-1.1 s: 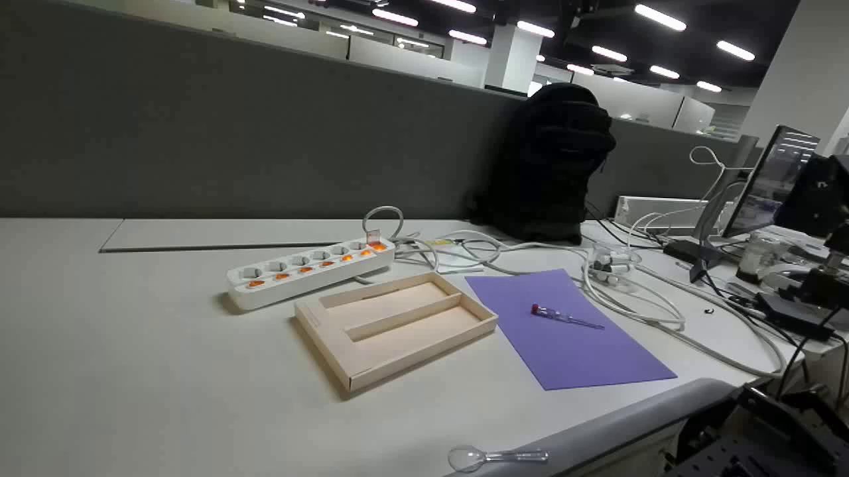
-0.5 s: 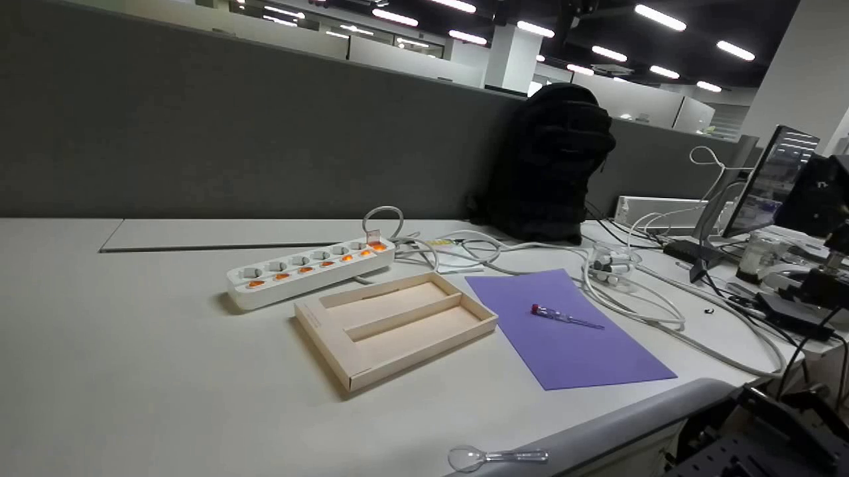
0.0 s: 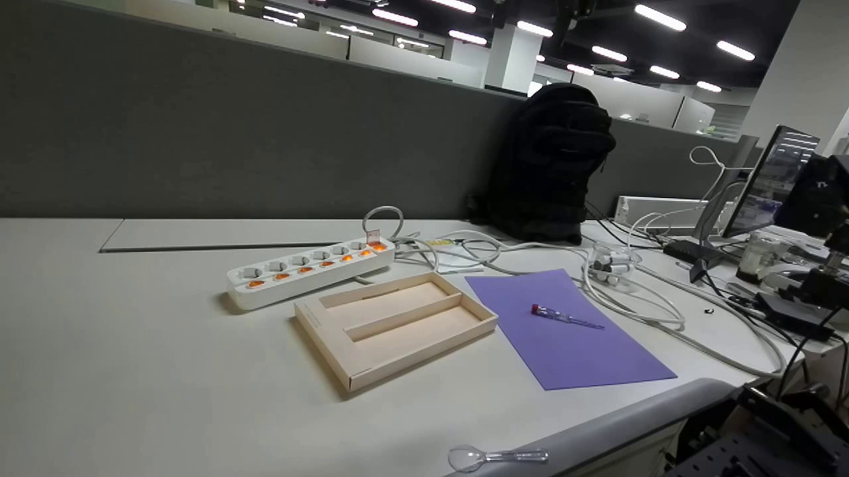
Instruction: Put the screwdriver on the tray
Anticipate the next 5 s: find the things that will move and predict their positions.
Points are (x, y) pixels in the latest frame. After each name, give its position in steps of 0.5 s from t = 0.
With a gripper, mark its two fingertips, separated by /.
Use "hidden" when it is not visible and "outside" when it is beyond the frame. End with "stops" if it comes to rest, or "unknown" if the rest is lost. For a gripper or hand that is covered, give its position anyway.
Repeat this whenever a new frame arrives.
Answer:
gripper: (550, 47)/(499, 28) (555, 102)/(508, 90) (567, 153)/(523, 157) (566, 169)/(523, 176) (552, 204)/(514, 207) (572, 230)/(541, 243) (567, 255)/(542, 275) (563, 264)/(540, 285) (551, 274)/(532, 296) (548, 291)/(533, 315) (552, 306)/(544, 321)

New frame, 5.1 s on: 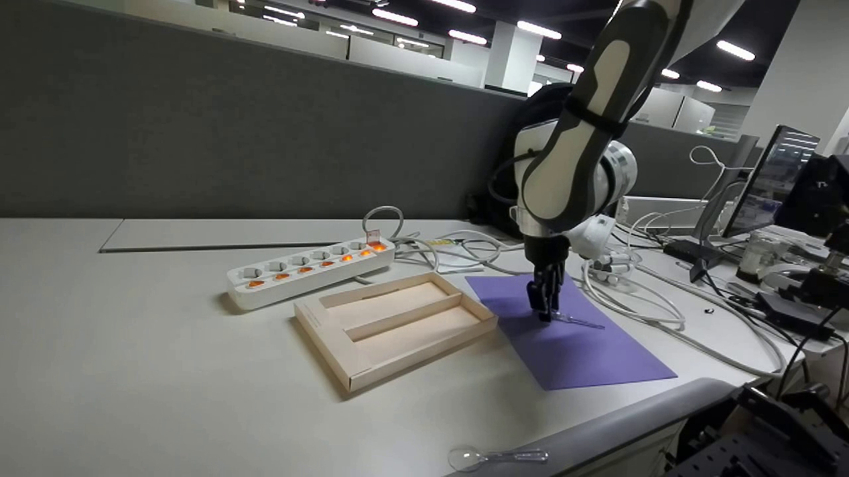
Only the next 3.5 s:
clear screwdriver with red cap: (566, 318) (563, 319) (531, 291) (500, 282) (479, 293) (460, 302) stops
gripper: (552, 308)/(546, 320) (551, 310)/(549, 315) (515, 281)/(512, 286) (479, 257)/(475, 262) (464, 275)/(457, 278) (448, 281)/(440, 283) (447, 285)/(438, 287) (449, 292)/(441, 293)

